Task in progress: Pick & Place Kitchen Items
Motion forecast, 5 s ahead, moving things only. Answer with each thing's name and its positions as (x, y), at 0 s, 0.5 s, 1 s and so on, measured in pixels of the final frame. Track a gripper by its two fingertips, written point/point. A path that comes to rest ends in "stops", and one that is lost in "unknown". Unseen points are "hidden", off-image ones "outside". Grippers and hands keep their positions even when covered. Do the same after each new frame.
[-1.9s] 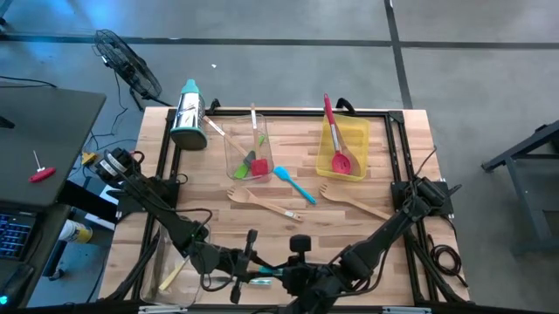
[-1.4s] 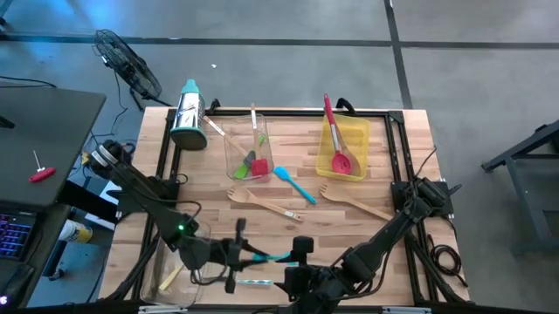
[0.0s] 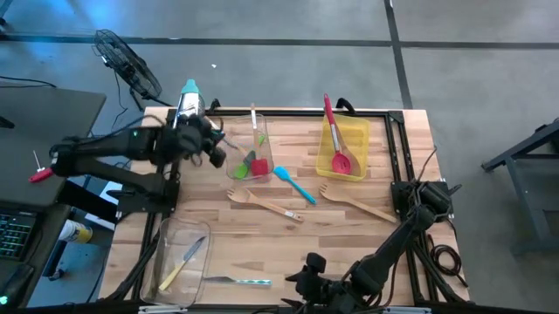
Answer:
teal silicone utensil: (218, 133) (229, 143) (239, 153) (246, 159) (248, 158) stops
robot's left gripper: (223, 131)/(225, 133) (236, 138)/(237, 140) (242, 143)/(244, 144) (242, 147)/(248, 152) (248, 152)/(253, 157) (244, 199)/(243, 206) (229, 265)/(227, 278) (235, 271)/(232, 284) (238, 271)/(236, 284) stops
robot's right gripper: (282, 298)/(286, 280) (283, 298)/(287, 280) (283, 298)/(287, 280) (284, 298)/(287, 280) (285, 296)/(288, 278) (286, 296)/(289, 278) (286, 296)/(289, 278) (281, 287)/(282, 269) (278, 284)/(279, 266) stops

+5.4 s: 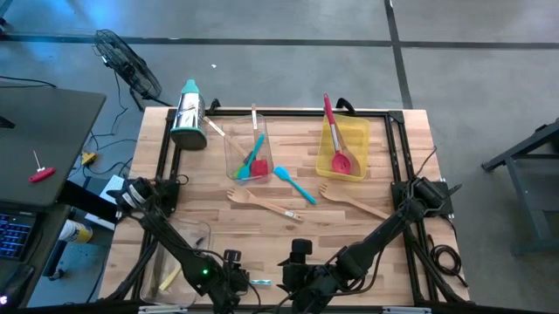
knife with teal patterned handle: (238, 281) (238, 281) (239, 282) (240, 282) (239, 274) (232, 280) (225, 286) (215, 287) (196, 268) (187, 259) (187, 259)
robot's left gripper: (242, 276)/(239, 288) (242, 272)/(241, 280) (241, 276)/(241, 277) (242, 276)/(242, 277) (245, 270)/(245, 270) (250, 256)/(250, 257) (239, 271)/(239, 271) (212, 295)/(212, 296) (191, 264)/(191, 264) (185, 260)/(185, 260) (181, 254)/(182, 254)
robot's right gripper: (277, 284)/(278, 266) (282, 293)/(282, 275) (284, 295)/(284, 277) (283, 293)/(283, 275) (287, 291)/(288, 272) (289, 289)/(290, 271) (293, 292)/(294, 274) stops

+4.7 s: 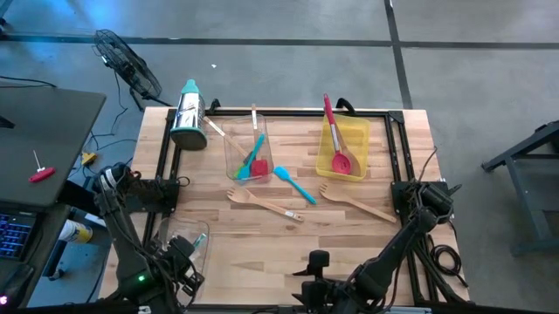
robot's left gripper: (185, 259)/(185, 260) (186, 258)/(187, 258) (185, 257)/(186, 257) (183, 256)/(188, 261) (190, 267)/(194, 272) (222, 234)/(225, 241) (228, 192)/(231, 198) (236, 196)/(236, 197) (238, 194)/(238, 194) (238, 195)/(238, 195) (231, 194)/(231, 194)

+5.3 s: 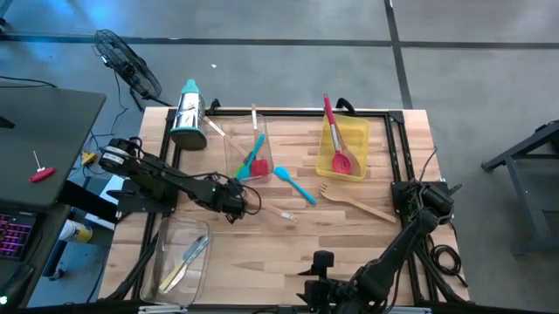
wooden fork with white label: (259, 203) (259, 205) (259, 205) (259, 205) (260, 203) (261, 202) (265, 209) (279, 226) (291, 226) (308, 196) (333, 137)
robot's left gripper: (230, 194)/(230, 194) (230, 194)/(230, 194) (230, 194)/(230, 194) (230, 195)/(230, 195) (230, 195)/(230, 195) (230, 195)/(230, 195) (233, 199)/(233, 199) (258, 212)/(258, 212) (270, 221)/(270, 222) (256, 252)/(256, 253) (237, 275)/(237, 275)
robot's right gripper: (297, 292)/(299, 274) (300, 267)/(303, 251) (295, 238)/(295, 225) (291, 225)/(290, 215) (290, 214)/(290, 204) (292, 209)/(292, 208) (295, 213)/(295, 212) (308, 230)/(308, 229) (333, 235)/(333, 234) (326, 205)/(326, 204) (350, 145)/(351, 144)

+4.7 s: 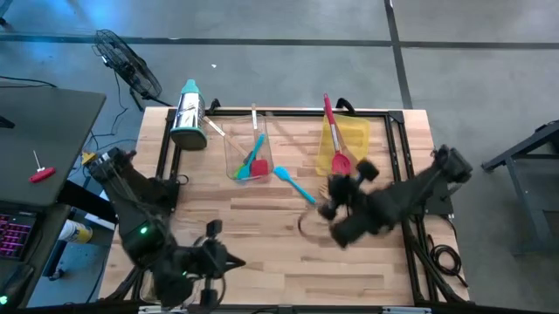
wooden fork with white label: (318, 178) (343, 110) (336, 127) (336, 132) (336, 135) (335, 139) stops
robot's left gripper: (247, 262)/(247, 262) (237, 280)/(237, 280) (243, 277)/(243, 277) (243, 277)/(243, 277) (244, 280)/(244, 280) (244, 280)/(244, 280) (243, 279)/(243, 279) (243, 278)/(243, 278) (260, 253)/(260, 253) (281, 244)/(281, 244) (309, 223)/(309, 223)
robot's right gripper: (329, 176)/(330, 176) (364, 145)/(364, 145) (358, 156)/(358, 156) (354, 158)/(355, 158) (354, 162)/(355, 161) (346, 167)/(354, 163) (343, 169)/(355, 160) (340, 165)/(352, 155) (339, 227)/(337, 213) (346, 281)/(345, 270) (346, 286)/(346, 286)

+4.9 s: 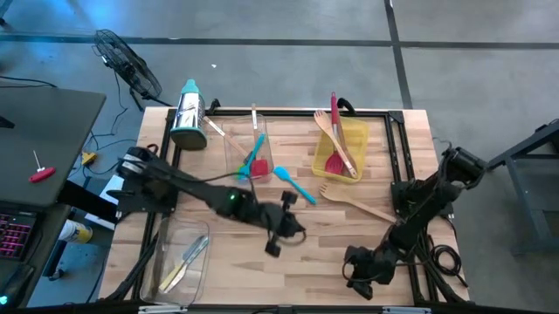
robot's left gripper: (305, 230)/(305, 230) (315, 197)/(315, 197) (318, 195)/(318, 195) (319, 197)/(319, 198) (316, 204)/(316, 204) (315, 209)/(315, 210) (312, 212)/(312, 212) (302, 231)/(302, 231) (302, 237)/(302, 237) stops
robot's right gripper: (347, 288)/(347, 288) (337, 273)/(337, 273) (328, 238)/(328, 238) (348, 206)/(348, 206) (337, 195)/(337, 195) (336, 195)/(336, 195) (327, 211)/(327, 211) (320, 238)/(320, 238) (312, 241)/(312, 241) (309, 238)/(309, 238) (307, 237)/(307, 237)

